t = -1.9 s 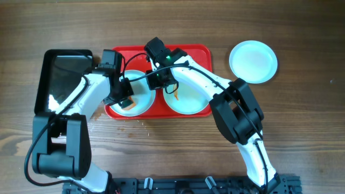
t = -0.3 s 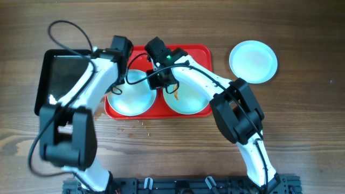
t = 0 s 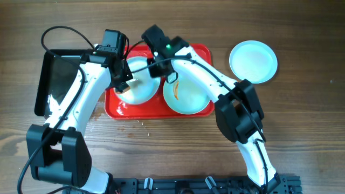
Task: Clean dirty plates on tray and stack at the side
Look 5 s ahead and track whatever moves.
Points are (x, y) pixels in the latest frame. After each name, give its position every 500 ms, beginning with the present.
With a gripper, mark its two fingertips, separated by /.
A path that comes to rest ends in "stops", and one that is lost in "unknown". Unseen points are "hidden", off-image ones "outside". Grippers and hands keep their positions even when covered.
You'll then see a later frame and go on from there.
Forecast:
light blue plate: (137, 80) (167, 41) (173, 38) (169, 53) (234, 54) (256, 61) stops
green and orange sponge: (122, 85) (114, 84) stops
robot's left gripper: (118, 79)/(118, 79) (111, 79)/(111, 79) stops
robot's right gripper: (159, 71)/(159, 71) (188, 34)/(188, 34) (176, 26)/(176, 25) (179, 35)/(179, 35) (268, 34)/(268, 34) (257, 56)/(259, 57) (188, 82)/(208, 74) (201, 94)/(209, 93) (207, 89)/(216, 89) (205, 91)/(214, 92) (204, 92)/(211, 92)

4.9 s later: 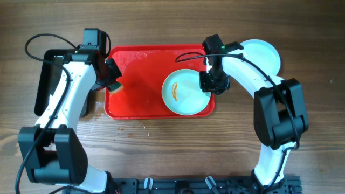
light blue plate: (186, 92) (178, 92) (167, 85) (156, 85) (156, 89) (153, 90) (155, 92) (156, 91) (157, 90) (157, 91) (160, 89)
green and orange sponge: (113, 84) (113, 84) (118, 83) (146, 86) (156, 90) (135, 84) (157, 89) (148, 85) (153, 87) (151, 83) (136, 75)
robot's left gripper: (110, 79)/(110, 79) (110, 80)/(110, 80) (117, 78)/(117, 78) (145, 80)/(145, 80) (154, 87)/(154, 87) (130, 82)/(130, 82) (156, 87)/(156, 87) (122, 87)/(122, 87) (153, 86)/(154, 86) (153, 92)/(153, 92) (122, 64)/(122, 64)
robot's right gripper: (205, 92)/(211, 92) (197, 94)/(201, 94) (190, 86)/(190, 86) (177, 82)/(177, 82) (179, 86)/(179, 86) (177, 88)/(177, 88) (178, 89)/(178, 89) (177, 91)/(177, 91) (181, 89)/(181, 89) stops

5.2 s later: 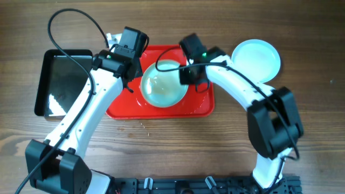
light blue plate: (164, 84) (182, 50) (182, 48) (171, 58) (220, 38) (263, 53) (258, 59) (256, 61) stops
green and orange sponge: (127, 77) (118, 81) (119, 82) (118, 83) (120, 84) (121, 84) (89, 76) (79, 85) (75, 81) stops
robot's left gripper: (123, 68)/(123, 68) (114, 75)/(114, 75) (116, 77)/(116, 77) (116, 78)/(116, 78) (117, 79)/(117, 79) (118, 77)/(118, 77) (107, 64)/(107, 64) (62, 87)/(78, 73) (68, 85)/(88, 65) stops
robot's right gripper: (187, 81)/(187, 81) (204, 38)/(205, 38) (193, 37)/(194, 37) (180, 51)/(180, 51) (247, 42)/(247, 42) (286, 60)/(288, 62) (212, 58)/(226, 66) (176, 72)/(195, 76) (185, 74)/(206, 76) (202, 96)/(231, 86) (208, 101)/(237, 93)

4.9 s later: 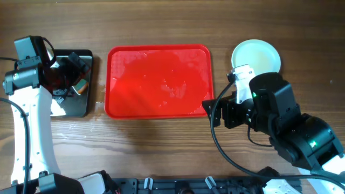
robot's left gripper: (69, 86)/(89, 66) (70, 86)/(89, 65) (70, 86)/(89, 66) (70, 86)/(89, 65) (73, 92)/(92, 72) (101, 102)/(123, 94) (97, 99)/(121, 98) (95, 103)/(122, 103) (92, 103)/(120, 103) stops
robot's right gripper: (204, 103)/(232, 94) (222, 102)/(245, 92) (247, 99)/(276, 97) stops

